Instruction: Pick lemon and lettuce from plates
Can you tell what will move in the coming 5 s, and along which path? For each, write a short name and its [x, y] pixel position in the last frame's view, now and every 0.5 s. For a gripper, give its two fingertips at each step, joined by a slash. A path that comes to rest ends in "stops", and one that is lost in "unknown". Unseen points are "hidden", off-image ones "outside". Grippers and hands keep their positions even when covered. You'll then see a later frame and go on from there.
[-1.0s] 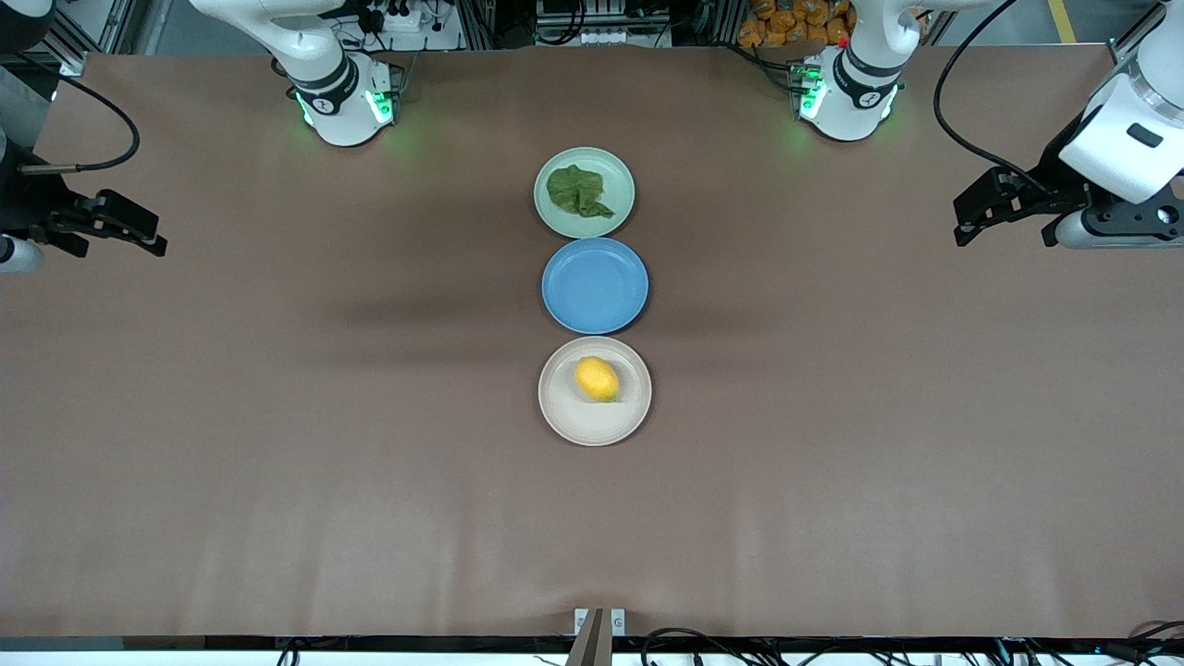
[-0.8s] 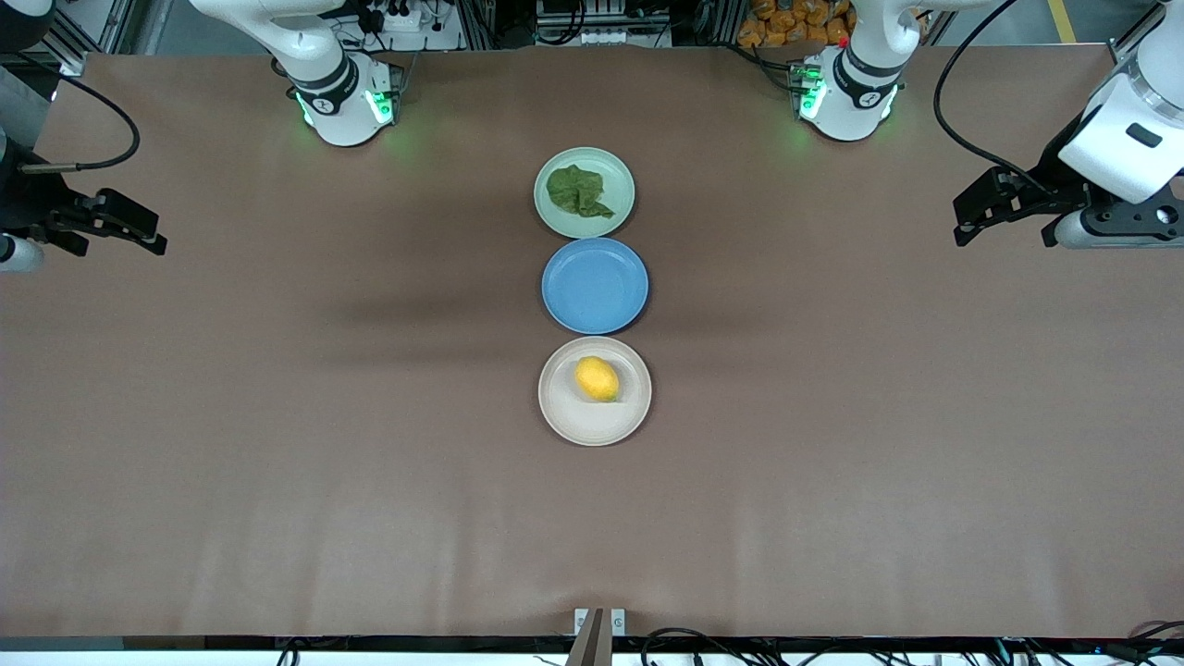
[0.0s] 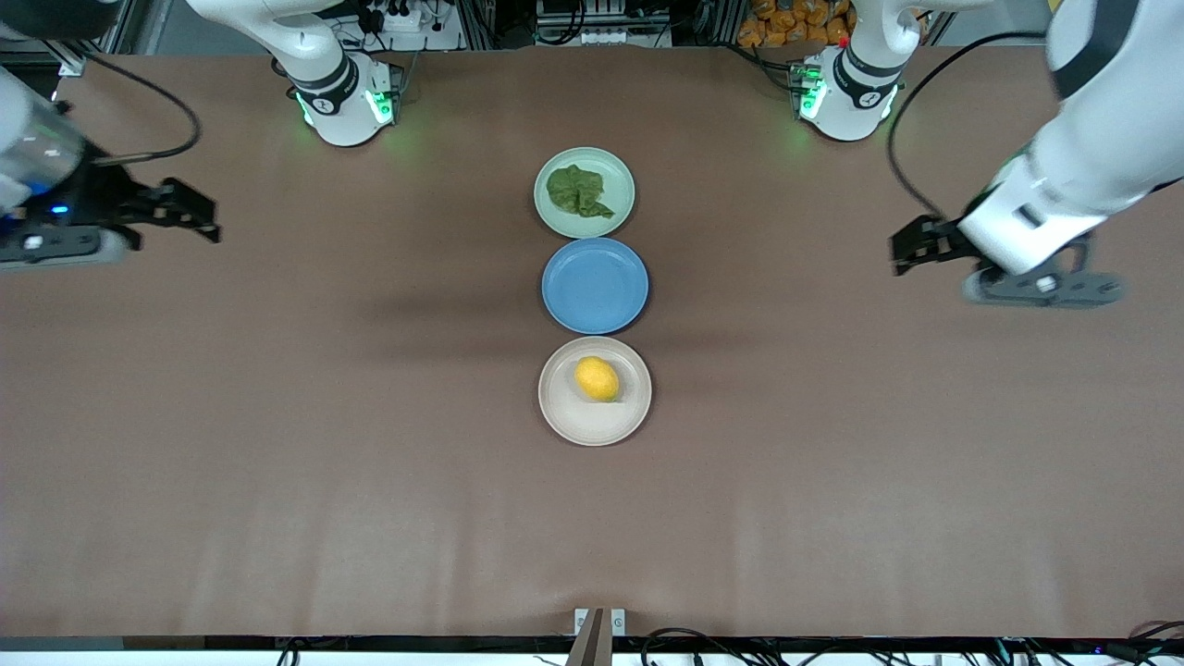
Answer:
yellow lemon: [598, 379] [598, 379] [598, 379] [598, 379] [598, 379] [598, 379] [598, 379] [599, 381] [621, 386] [702, 382] [783, 378]
robot's left gripper: [894, 271]/[968, 275] [763, 314]/[825, 316] [657, 339]/[712, 327] [636, 366]/[685, 345] [590, 383]/[637, 368] [571, 390]/[616, 380] [573, 390]/[616, 381] [578, 391]/[608, 384] [591, 395]/[622, 387] [674, 386]/[709, 378] [774, 392]/[810, 388]
robot's right gripper: [147, 242]/[219, 235] [300, 196]/[370, 190] [449, 126]/[513, 120] [543, 98]/[599, 90] [548, 126]/[598, 117] [550, 145]/[597, 134] [539, 174]/[584, 165] [537, 198]/[579, 191] [553, 191]/[593, 187] [559, 197]/[589, 194] [580, 204]/[581, 204]

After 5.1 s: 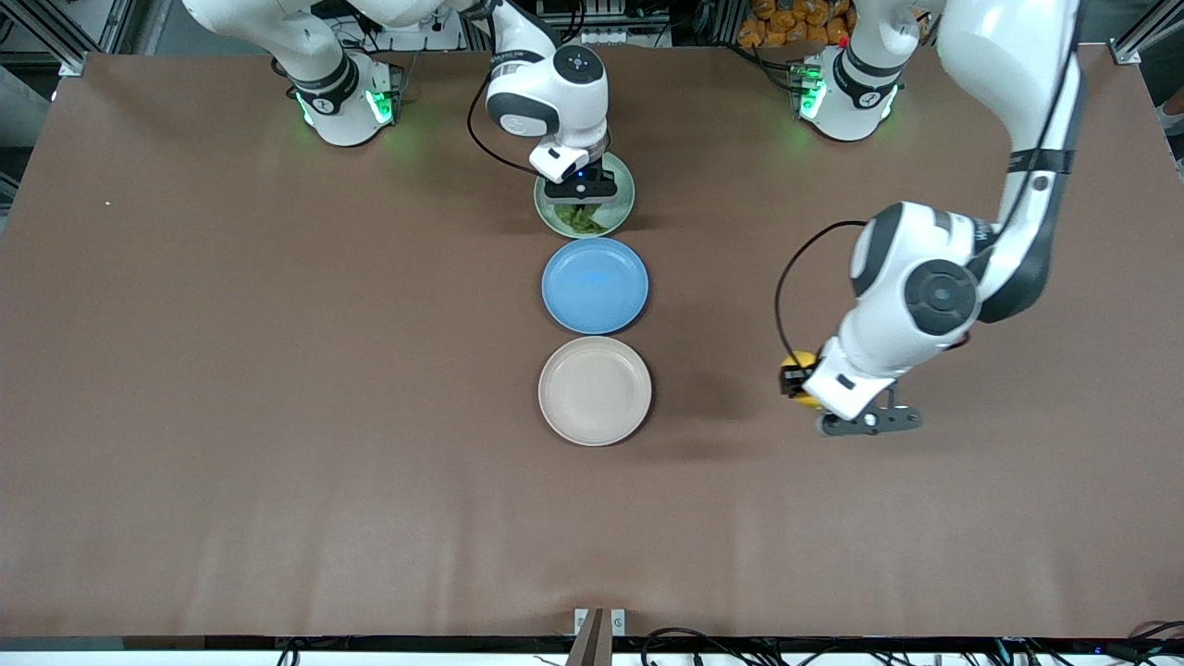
yellow lemon: [803, 377] [856, 374] [870, 371] stops
green lettuce leaf: [579, 205] [568, 219] [510, 253] [397, 316] [298, 369] [274, 406] [282, 410] stops
robot's left gripper: [792, 392]/[828, 389] [852, 383]/[887, 383] [858, 384]/[891, 385] [853, 382]/[890, 382] [868, 386]/[922, 386] [866, 356]/[925, 357] [883, 308]/[945, 307] [924, 297]/[995, 295] [959, 241]/[1037, 242] [968, 226]/[1048, 228] [963, 230]/[1042, 231]
robot's right gripper: [580, 206]/[581, 206] [582, 212]/[583, 212] [517, 233]/[519, 233] [385, 302]/[386, 302] [285, 370]/[286, 370] [263, 401]/[264, 401] [256, 403]/[281, 408] [227, 387]/[283, 395] [211, 344]/[270, 354] [158, 285]/[225, 297] [118, 245]/[191, 257]

